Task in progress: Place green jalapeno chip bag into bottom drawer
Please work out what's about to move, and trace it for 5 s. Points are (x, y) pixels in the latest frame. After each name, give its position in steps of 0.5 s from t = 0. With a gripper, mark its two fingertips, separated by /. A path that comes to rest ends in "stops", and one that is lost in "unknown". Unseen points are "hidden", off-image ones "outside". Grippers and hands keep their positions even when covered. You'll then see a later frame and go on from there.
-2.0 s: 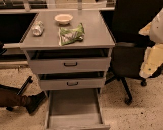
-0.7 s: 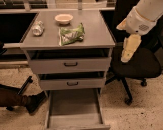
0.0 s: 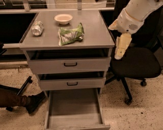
robot gripper: (108, 28)/(117, 58) (107, 28)/(116, 58) (103, 27)/(112, 55) (99, 24)/(107, 52) (94, 22)/(102, 48) (85, 21)/(94, 46) (77, 21)/(86, 43) (73, 22)/(83, 44) (70, 23)/(80, 45) (71, 27)/(78, 43) (73, 29)/(76, 38)

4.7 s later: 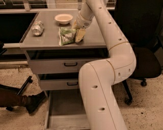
green jalapeno chip bag: (72, 35) (71, 35) (72, 36) (73, 37) (75, 38) (77, 47) (79, 56) (81, 62) (79, 67) (79, 80) (79, 86)
robot gripper: (72, 29)/(77, 42) (73, 29)/(75, 36) (74, 30)/(76, 35) (77, 31)/(78, 37) (79, 32)/(80, 38) (81, 42)/(82, 47) (84, 51)/(84, 56) (85, 58)/(86, 62) (84, 64)/(85, 69) (83, 78)/(83, 82) (83, 84)/(83, 89)

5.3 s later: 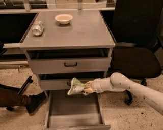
green jalapeno chip bag: (79, 87) (80, 94) (82, 101) (83, 102) (81, 104) (79, 107) (77, 108) (76, 109) (76, 109) (76, 109) (75, 113)
robot gripper: (83, 86)/(84, 90) (84, 93)/(85, 97) (85, 101)/(85, 104) (86, 102)/(86, 105) (85, 104)/(85, 107) (83, 107)/(83, 110) (81, 109)/(80, 111) (80, 110)/(79, 113) (80, 110)/(79, 113) (80, 110)/(79, 113) (83, 107)/(78, 116)

